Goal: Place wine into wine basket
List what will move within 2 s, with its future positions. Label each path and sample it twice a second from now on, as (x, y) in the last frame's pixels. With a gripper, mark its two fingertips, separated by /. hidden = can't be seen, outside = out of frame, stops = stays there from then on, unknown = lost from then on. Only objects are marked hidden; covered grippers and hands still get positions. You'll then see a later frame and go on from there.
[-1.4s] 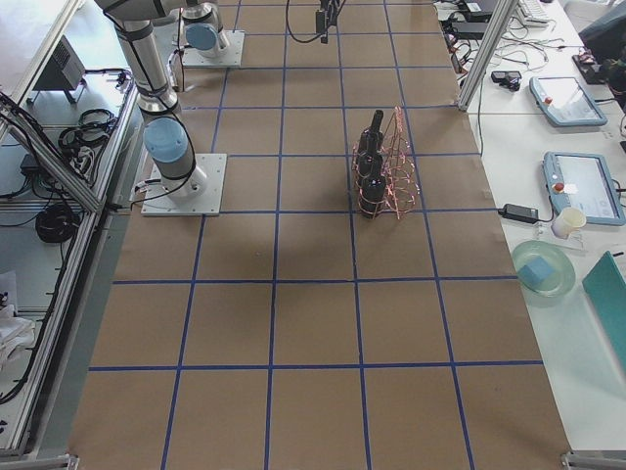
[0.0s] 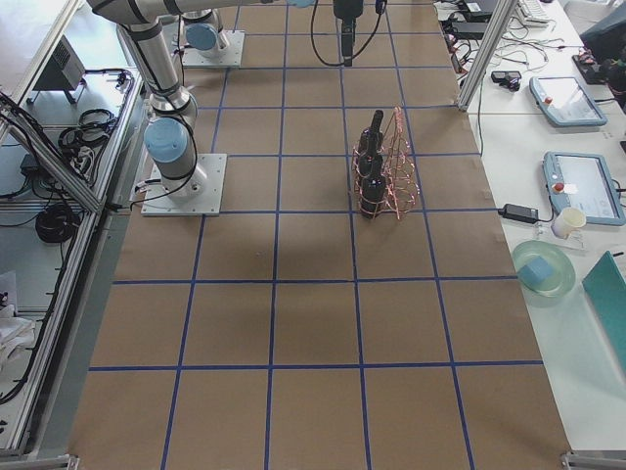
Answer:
robot's right gripper: (350, 48)/(347, 67) (347, 51)/(345, 71) (336, 50)/(338, 71) stops

